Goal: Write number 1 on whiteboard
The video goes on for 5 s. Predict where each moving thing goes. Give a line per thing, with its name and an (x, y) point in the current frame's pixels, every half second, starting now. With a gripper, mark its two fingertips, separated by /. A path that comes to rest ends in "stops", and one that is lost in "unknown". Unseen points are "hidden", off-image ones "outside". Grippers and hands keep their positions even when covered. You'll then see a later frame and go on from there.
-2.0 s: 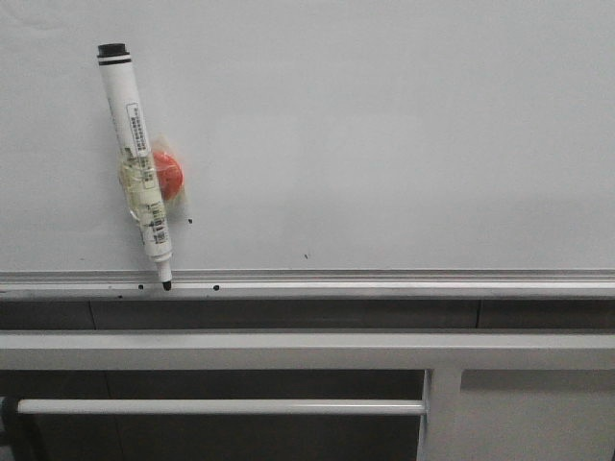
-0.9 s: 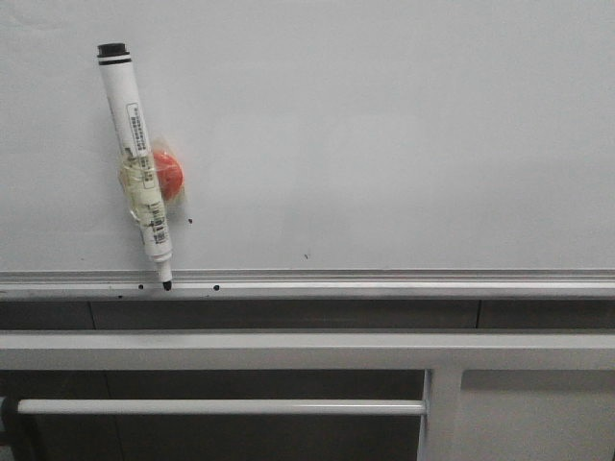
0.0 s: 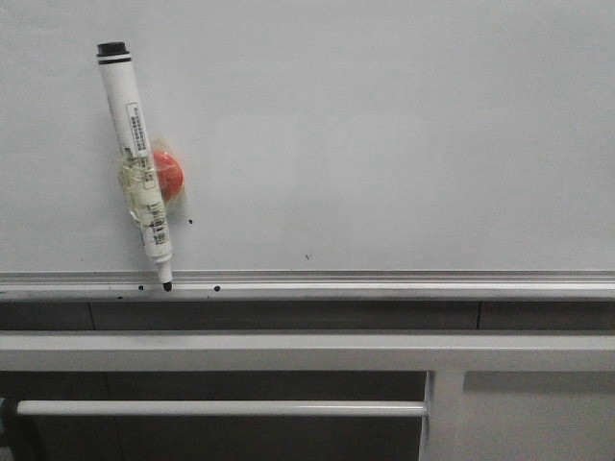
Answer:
left gripper: outside outside outside outside outside (126, 246)/(68, 232) (183, 308)/(69, 288) (201, 268)/(96, 245) (203, 243)/(105, 218) (198, 224)/(108, 200) (211, 248)/(183, 242)

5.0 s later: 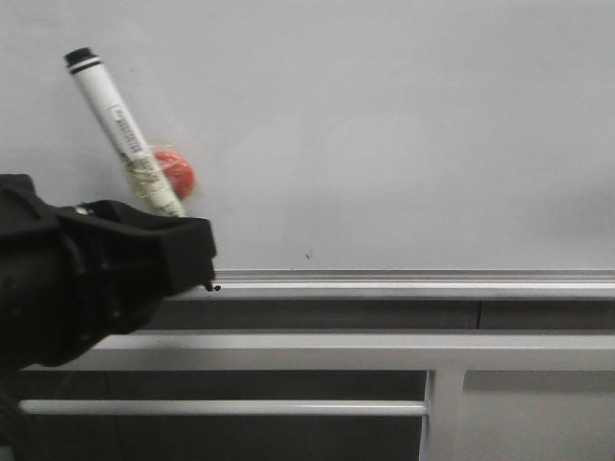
white marker with red magnet: (142, 163) (313, 156) (461, 188) (500, 184) (500, 184) (514, 152) (549, 76) (584, 12) (610, 18) (593, 71) (596, 3)
left gripper: (211, 248)/(183, 242) (343, 259)/(312, 248) (423, 279)/(400, 246) (454, 274)/(429, 232) (453, 273)/(428, 232) (423, 231)/(397, 192) (348, 125)/(321, 91) (238, 32)/(208, 8) (35, 0)/(0, 0) (27, 2)/(0, 0) (28, 10)/(0, 0)
right gripper: outside outside (613, 82)/(607, 27) (552, 143)/(542, 67) (528, 160)/(522, 100) (541, 151)/(533, 117) outside outside outside outside outside

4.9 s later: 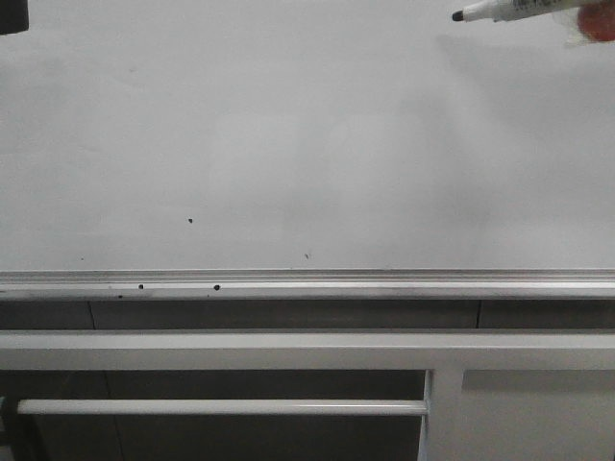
white marker with red magnet: (601, 0) (578, 16) (552, 58) (519, 146) (487, 215) (493, 224) (514, 175) (384, 156) (309, 88) (316, 91) (284, 85)
left gripper: (28, 10)/(0, 0) (27, 10)/(0, 0) (27, 10)/(0, 0) (27, 10)/(0, 0) (27, 10)/(0, 0) (87, 40)/(52, 20) (240, 255)/(207, 187) (303, 221)/(242, 115) (304, 230)/(245, 123) (300, 226)/(244, 130) (258, 204)/(234, 158)
right gripper: outside outside (597, 60)/(605, 52) (562, 129)/(572, 120) (519, 202)/(536, 187) (531, 200)/(548, 182) (557, 130)/(571, 120) (413, 99)/(432, 94) (339, 27)/(382, 27) (342, 31)/(387, 31) (333, 27)/(379, 29)

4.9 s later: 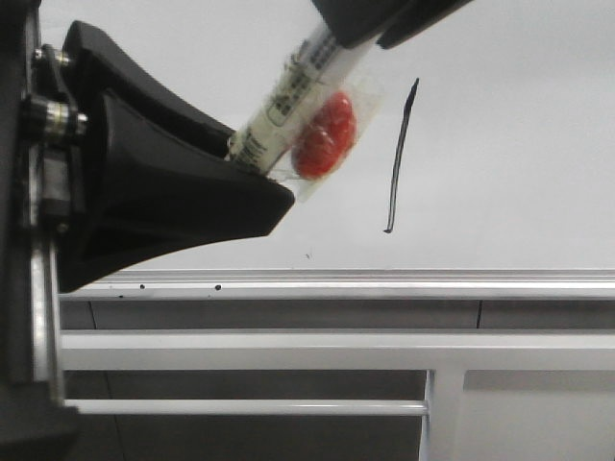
white marker with red magnet: (309, 92) (181, 56) (117, 40) (148, 113) (160, 144) (135, 130) (113, 136) (116, 131) (118, 128) (123, 128) (131, 128)
left gripper: (285, 209)/(242, 158) (149, 182)/(200, 154) (155, 178)/(167, 136) (229, 256)/(190, 206) (267, 274)/(197, 231) (243, 230)/(173, 210) (225, 227)/(154, 214) (229, 224)/(159, 210) (233, 222)/(163, 207) (233, 235)/(160, 208) (233, 254)/(155, 209)

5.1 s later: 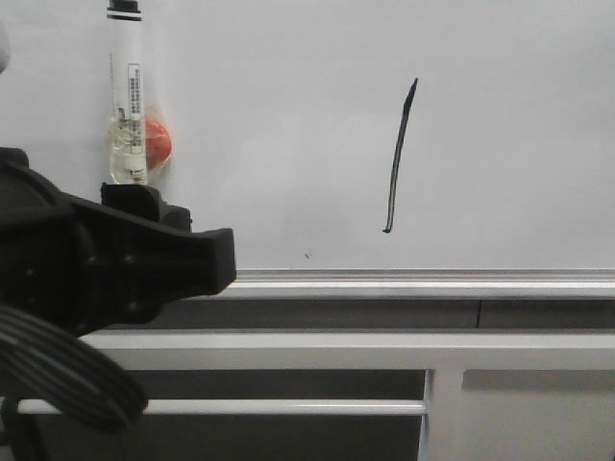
left gripper: (233, 257)/(154, 209) (121, 159)/(58, 133) (21, 74)/(0, 62) outside outside outside outside outside outside outside outside

